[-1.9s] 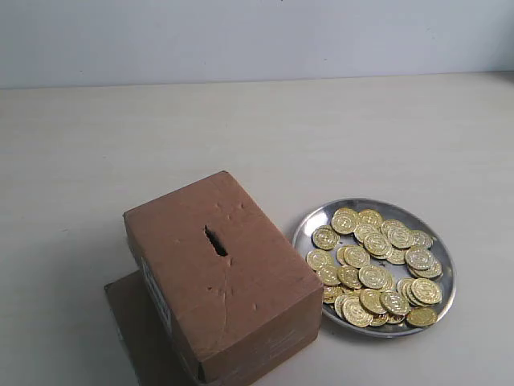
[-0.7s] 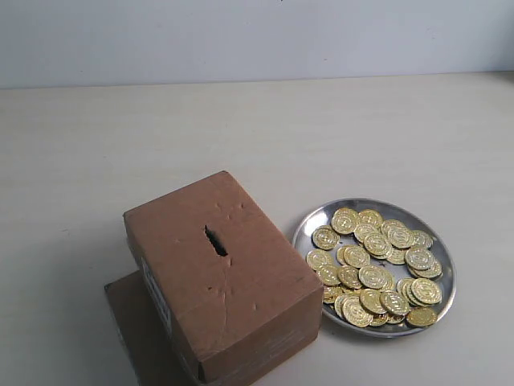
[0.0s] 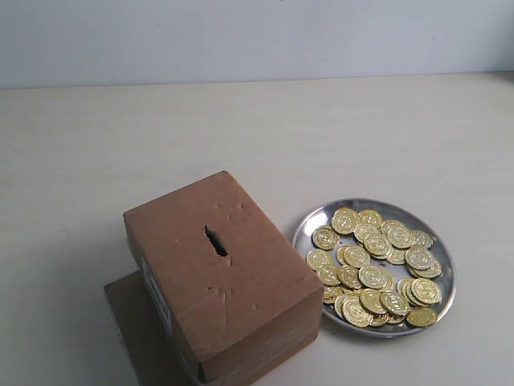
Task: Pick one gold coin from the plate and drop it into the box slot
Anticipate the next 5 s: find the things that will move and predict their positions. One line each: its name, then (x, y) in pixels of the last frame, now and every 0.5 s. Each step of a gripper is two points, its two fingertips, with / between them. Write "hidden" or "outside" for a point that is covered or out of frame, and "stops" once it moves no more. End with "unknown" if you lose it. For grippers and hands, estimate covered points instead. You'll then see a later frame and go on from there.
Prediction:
left gripper: outside outside outside outside (19, 250)/(23, 262) (12, 246)/(17, 259) (6, 242)/(10, 256) (6, 241)/(10, 255) (6, 240)/(10, 254) (6, 242)/(10, 256) (7, 246)/(11, 260)
right gripper: outside outside outside (349, 202)/(328, 185) (356, 238)/(336, 225) (357, 251)/(341, 230) (359, 264)/(347, 235) (357, 267)/(350, 238) (357, 267)/(351, 239) (360, 265)/(353, 240) (363, 261)/(356, 242)

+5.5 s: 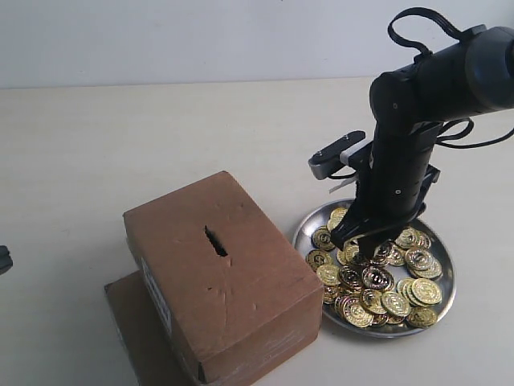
gold coin: hidden hidden hidden hidden hidden (214, 283) (176, 373) hidden hidden (202, 357) hidden
left gripper: (7, 249)/(12, 264) (5, 250)/(10, 264) (3, 250)/(8, 264) (7, 255)/(11, 270) (30, 260)/(31, 286) (116, 260)/(101, 331) (162, 333)/(138, 379) (182, 339)/(171, 371) (191, 351)/(187, 371) (195, 342)/(193, 363) (201, 300)/(198, 318)
right gripper: (365, 257)/(358, 243) (365, 257)/(358, 243) (365, 257)/(357, 244) (365, 247)/(356, 235) (322, 256)/(312, 240) (224, 314)/(210, 288) (183, 384)/(175, 354) (185, 384)/(177, 357) (184, 384)/(177, 360) (210, 384)/(206, 327) outside

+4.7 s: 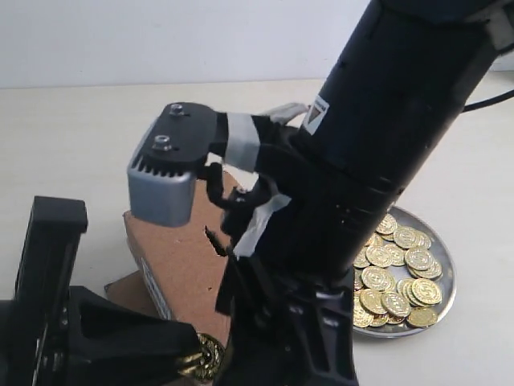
left gripper: (197, 335)/(196, 359) (203, 276)/(200, 290) (210, 217)/(204, 222) (216, 227)/(210, 231) (222, 234)/(211, 240) outside outside outside outside (2, 262)/(6, 276) outside
right gripper: (223, 384)/(221, 310) outside outside outside outside outside outside outside (464, 288)/(478, 260) (460, 294)/(474, 268) outside

